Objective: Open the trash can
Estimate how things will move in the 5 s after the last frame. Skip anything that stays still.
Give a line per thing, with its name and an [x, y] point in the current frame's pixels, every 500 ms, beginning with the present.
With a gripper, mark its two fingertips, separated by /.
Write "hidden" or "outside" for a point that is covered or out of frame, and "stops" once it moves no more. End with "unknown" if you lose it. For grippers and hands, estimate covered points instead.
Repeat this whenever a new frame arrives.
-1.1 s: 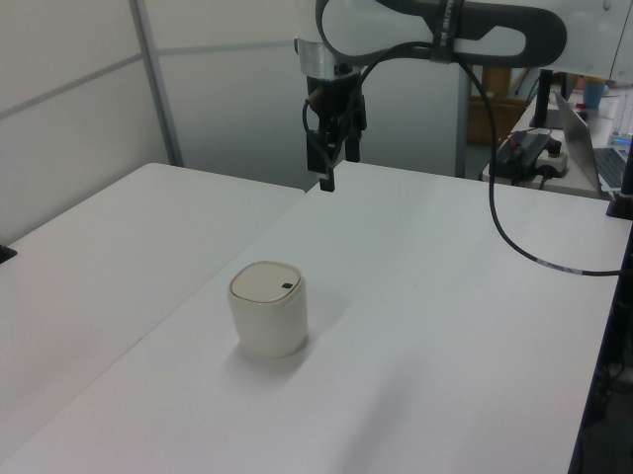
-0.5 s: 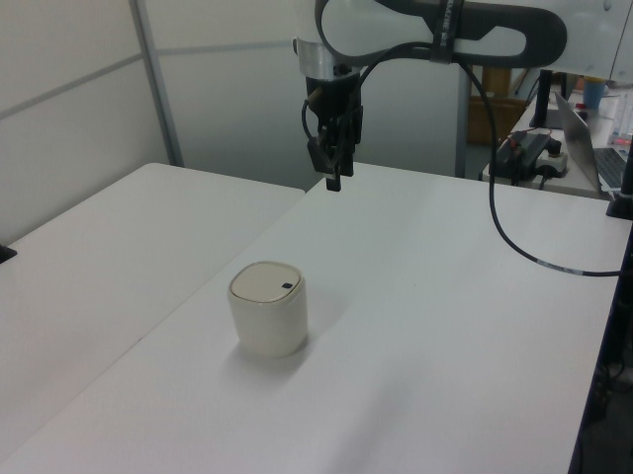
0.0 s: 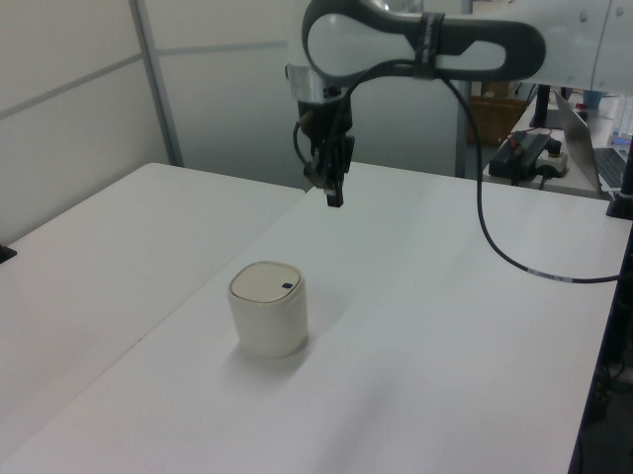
gripper: [335, 206]/[335, 206] [286, 255]/[286, 255] [276, 287]/[276, 288] [279, 286]/[279, 287] [282, 261]/[282, 261] [325, 219]/[315, 229] [349, 171]/[327, 193] [356, 158]/[333, 184] stops

